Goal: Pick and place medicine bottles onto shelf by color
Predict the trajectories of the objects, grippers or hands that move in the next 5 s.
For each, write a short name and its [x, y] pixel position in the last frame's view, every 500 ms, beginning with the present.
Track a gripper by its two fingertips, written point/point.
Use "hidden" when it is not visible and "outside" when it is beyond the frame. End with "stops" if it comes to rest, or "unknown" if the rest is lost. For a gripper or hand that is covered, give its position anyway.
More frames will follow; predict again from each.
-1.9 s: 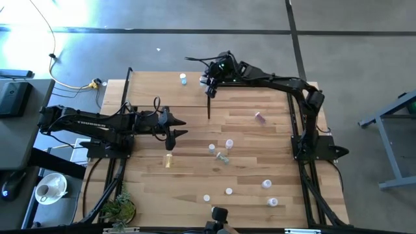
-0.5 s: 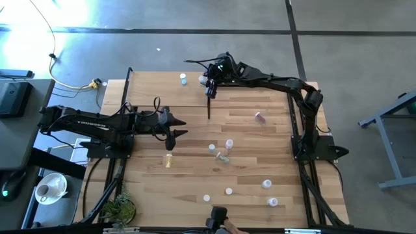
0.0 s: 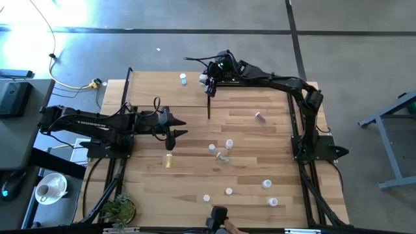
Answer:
robot's left gripper: [186, 124]/[188, 131] [186, 124]/[188, 131] [185, 125]/[187, 132] [182, 128]/[184, 134] [180, 136]/[182, 142] [173, 149]/[175, 153] [171, 160]/[173, 164] [172, 159]/[173, 164] [167, 149]/[169, 155] [165, 152]/[169, 158] [164, 155]/[169, 161]
robot's right gripper: [200, 81]/[202, 75] [203, 80]/[206, 74] [215, 95]/[217, 89] [230, 112]/[231, 106] [238, 121]/[240, 114] [239, 127]/[241, 120] [238, 126]/[240, 119] [241, 128]/[243, 122] [243, 128]/[246, 121] stops

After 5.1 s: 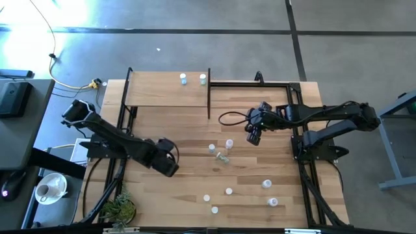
robot's left gripper: [165, 155]/[170, 160] [165, 159]/[171, 164] [165, 161]/[171, 165] [164, 164]/[169, 168] [164, 163]/[170, 168] [165, 163]/[170, 168] [166, 164]/[169, 167] [166, 165]/[169, 167] [169, 165]/[171, 168] [171, 166]/[172, 170] [177, 169]/[179, 173]

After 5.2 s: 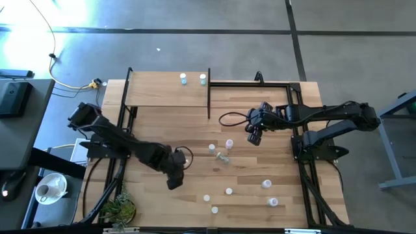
yellow bottle with white cap: [182, 162] [181, 157] [176, 152] [178, 148] [181, 145] [184, 142] [185, 135] [181, 122] [173, 108] [166, 95] [164, 90]
robot's left gripper: [178, 168]/[179, 172] [176, 160]/[177, 164] [173, 156]/[174, 160] [174, 150]/[175, 153] [179, 148]/[180, 152] [183, 145]/[184, 149] [184, 140]/[185, 144] [185, 124]/[186, 128] [175, 109]/[177, 113] [165, 94]/[169, 97] [164, 92]/[167, 95]
robot's right gripper: [246, 128]/[249, 121] [246, 128]/[249, 121] [246, 128]/[249, 121] [237, 127]/[240, 120] [222, 119]/[224, 111] [211, 118]/[212, 109] [210, 109]/[211, 100] [211, 96]/[212, 87] [196, 91]/[197, 81] [177, 88]/[178, 79] [174, 85]/[175, 77]

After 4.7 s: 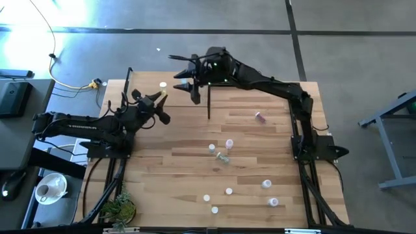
yellow bottle with white cap: [163, 89] [165, 91] [167, 93] [169, 94] [171, 94] [172, 95] [172, 95] [172, 95] [172, 92] [172, 80] [176, 75]
robot's left gripper: [164, 92]/[167, 94] [166, 93]/[169, 96] [169, 94]/[171, 98] [170, 95]/[173, 98] [171, 96]/[174, 99] [172, 96]/[175, 100] [172, 96]/[175, 100] [172, 96]/[175, 100] [170, 93]/[175, 101] [164, 89]/[171, 96] [164, 92]/[171, 100]
robot's right gripper: [174, 87]/[174, 78] [175, 87]/[175, 79] [174, 92]/[174, 84] [171, 97]/[170, 89] [171, 97]/[170, 89] [171, 97]/[170, 89] [170, 96]/[170, 90] [171, 96]/[170, 91] [171, 95]/[170, 90] [170, 82]/[171, 76] [174, 74]/[175, 69]

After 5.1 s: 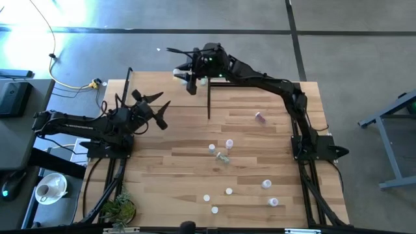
yellow bottle with white cap: [177, 75] [176, 84] [176, 87] [176, 90] [176, 91] [175, 91] [174, 90] [171, 87] [167, 84] [164, 84] [162, 82]
robot's left gripper: [164, 93]/[170, 101] [164, 91]/[170, 99] [169, 89]/[175, 96] [172, 87]/[178, 94] [174, 88]/[179, 95] [176, 91]/[178, 95] [176, 90]/[178, 94] [171, 86]/[173, 88] [169, 85]/[172, 86] [162, 86]/[165, 87] [161, 85]/[165, 85]
robot's right gripper: [176, 75]/[177, 70] [175, 84]/[175, 79] [173, 90]/[174, 85] [175, 92]/[175, 87] [174, 94]/[174, 89] [174, 94]/[174, 90] [173, 95]/[173, 88] [175, 86]/[176, 77] [184, 80]/[184, 70] stops

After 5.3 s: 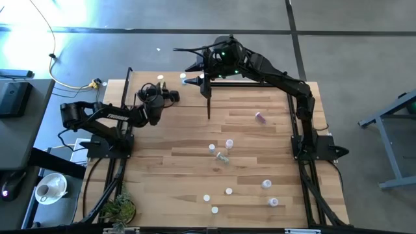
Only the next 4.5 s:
robot's left gripper: [161, 83]/[164, 83] [161, 83]/[165, 83] [161, 83]/[166, 83] [162, 83]/[167, 83] [162, 83]/[167, 83] [162, 84]/[169, 85] [163, 85]/[170, 86] [165, 87]/[172, 89] [168, 90]/[175, 92] [176, 92]/[182, 97]

